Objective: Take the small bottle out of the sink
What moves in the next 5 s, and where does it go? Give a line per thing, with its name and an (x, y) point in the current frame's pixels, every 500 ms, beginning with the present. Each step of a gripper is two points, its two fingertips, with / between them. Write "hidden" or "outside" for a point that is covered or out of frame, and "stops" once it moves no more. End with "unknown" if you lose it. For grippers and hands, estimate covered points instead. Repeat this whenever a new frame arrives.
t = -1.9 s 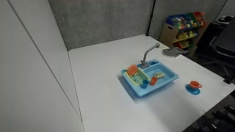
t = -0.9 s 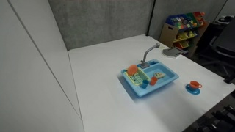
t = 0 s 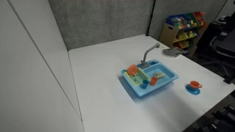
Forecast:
gripper: (226, 33)/(219, 40) (211, 41)/(203, 46) (198, 47)/(190, 51) (197, 48)/(189, 51) (193, 50)/(185, 53) (183, 54)/(174, 57) (178, 59)/(169, 62) (173, 61)/(165, 64) (172, 61)/(164, 64) (169, 62)/(162, 67) (164, 63)/(159, 69)

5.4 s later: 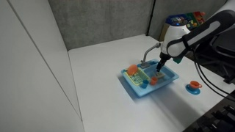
small cream bottle: (159, 75) (159, 75) (159, 75) (159, 75) (159, 75) (159, 75) (159, 75) (159, 72) (164, 68) (173, 66) (180, 64)
gripper: (163, 65)/(158, 71) (162, 65)/(158, 71) (160, 67)/(157, 74) (161, 70)/(158, 76) (159, 70)/(157, 77) (159, 72)/(157, 79) (158, 74)/(157, 78) (158, 70)/(157, 74) (163, 66)/(161, 70) (173, 65)/(171, 69) (181, 64)/(178, 66)

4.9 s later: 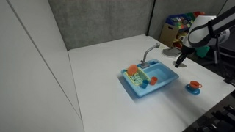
small cream bottle: (180, 65) (182, 64) (184, 64) (188, 64) (190, 69) (188, 73) (187, 75) (186, 76) (185, 76) stops
gripper: (179, 64)/(176, 67) (184, 63)/(180, 65) (183, 63)/(179, 65) (189, 63)/(184, 65) (190, 69)/(185, 70) (188, 73)/(183, 74) (187, 74)/(182, 75) (187, 74)/(180, 76) (188, 72)/(180, 74) (190, 67)/(181, 68) (193, 64)/(184, 66)

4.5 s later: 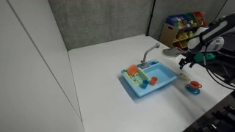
gripper: (190, 67)/(181, 69) (193, 64)/(183, 66) (197, 62)/(188, 64) (202, 58)/(192, 60) (205, 52)/(195, 55) (205, 53)/(195, 55) (208, 52)/(197, 55) (213, 46)/(201, 50) (220, 36)/(208, 40) (227, 26)/(217, 30) outside/(232, 24)

